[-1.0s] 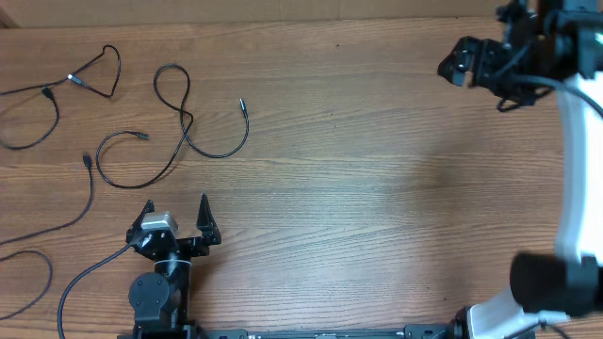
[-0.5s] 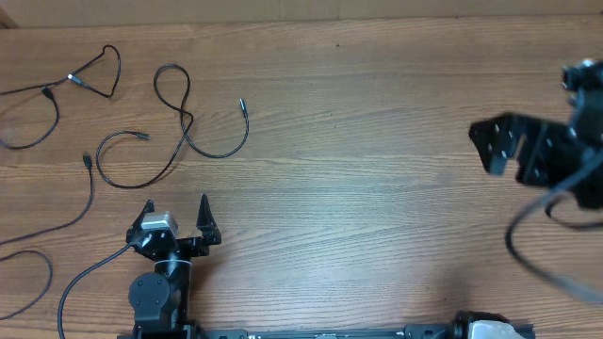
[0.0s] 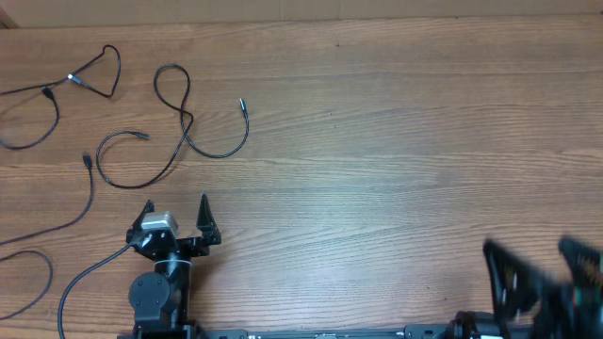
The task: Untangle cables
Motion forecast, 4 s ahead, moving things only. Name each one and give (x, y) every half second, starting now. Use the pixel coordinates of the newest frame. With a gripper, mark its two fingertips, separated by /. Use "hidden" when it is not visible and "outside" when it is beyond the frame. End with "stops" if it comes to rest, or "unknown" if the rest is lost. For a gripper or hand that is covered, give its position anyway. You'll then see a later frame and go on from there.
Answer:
robot's right gripper: (491, 244)/(559, 240) (501, 287)/(580, 277) (446, 201)/(506, 183) (429, 194)/(481, 182) (424, 193)/(473, 185) stops

